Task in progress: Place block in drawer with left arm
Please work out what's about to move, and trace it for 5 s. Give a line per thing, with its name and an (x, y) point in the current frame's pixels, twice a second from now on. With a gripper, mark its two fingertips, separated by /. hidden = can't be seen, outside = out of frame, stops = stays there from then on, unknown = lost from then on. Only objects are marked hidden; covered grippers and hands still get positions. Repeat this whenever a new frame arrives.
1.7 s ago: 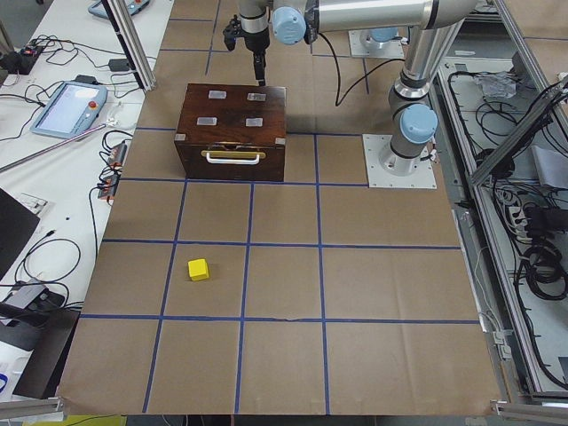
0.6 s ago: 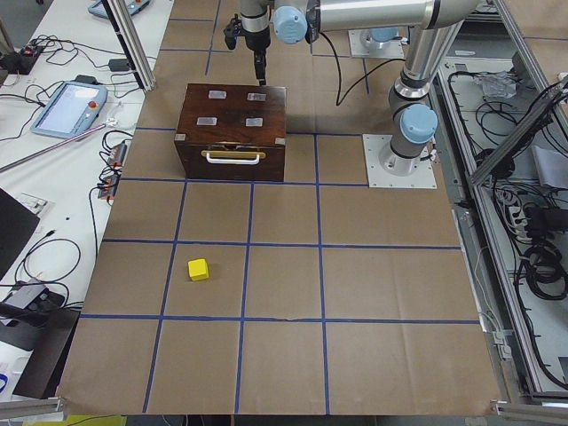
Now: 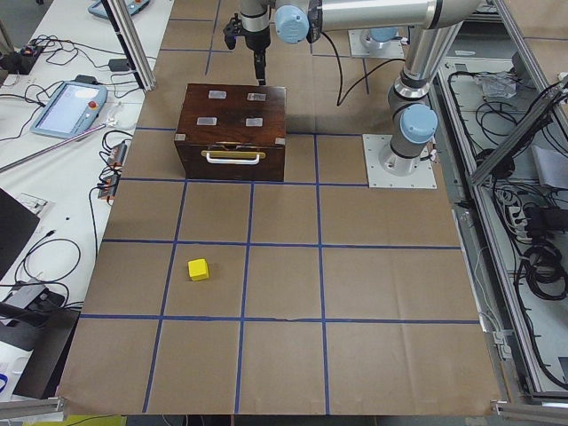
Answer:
robot's left gripper: (263, 86)/(263, 68) (262, 86)/(262, 68) (256, 105)/(255, 85) (254, 143)/(251, 121) (246, 178)/(243, 153) (236, 184)/(234, 159) (231, 182)/(231, 156) (227, 183)/(227, 157) (226, 184)/(226, 158) stops

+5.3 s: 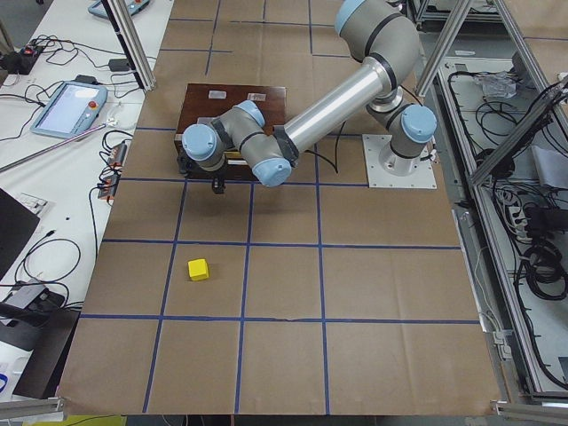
wooden drawer with white handle: (231, 156) (231, 160) (231, 164) (230, 167) (230, 170) (230, 172) stops
robot's left gripper: (223, 187)/(223, 161) (226, 196)/(226, 170) (228, 207)/(227, 181) (229, 215)/(228, 188) (232, 221)/(231, 195) (231, 224)/(230, 198) (232, 229)/(232, 203) (228, 232)/(229, 207) (215, 243)/(217, 216) (200, 260)/(203, 235) (193, 272)/(195, 247)

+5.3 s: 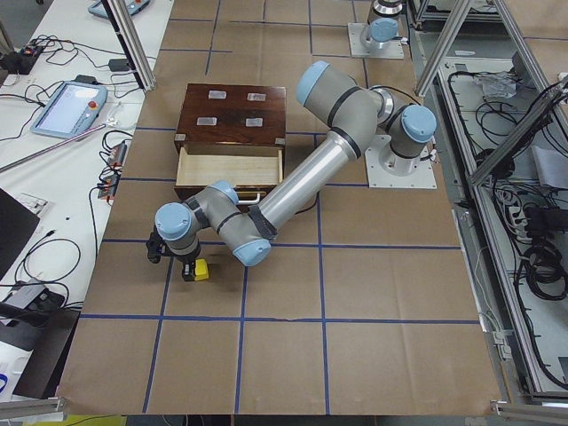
yellow block: (198, 270) (198, 270) (198, 270) (198, 268) (198, 266) (199, 264) (214, 228) (229, 192) (241, 165) (237, 168) (237, 169)
robot's left gripper: (193, 274)/(194, 250) (194, 279)/(195, 255) (195, 281)/(197, 257) (197, 282)/(198, 258) (198, 278)/(199, 263) (200, 252)/(201, 236) (234, 185)/(235, 169) (244, 173)/(246, 159) (239, 174)/(240, 160) (236, 177)/(237, 163) (235, 177)/(236, 163)

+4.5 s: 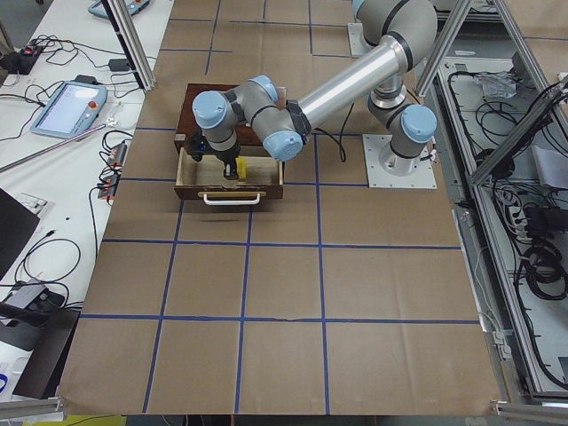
robot's left gripper: (236, 177)/(237, 163) (235, 177)/(236, 163) (234, 178)/(235, 161) (230, 174)/(232, 153) (232, 144)/(235, 122) (252, 102)/(252, 83) (273, 84)/(274, 66) stops

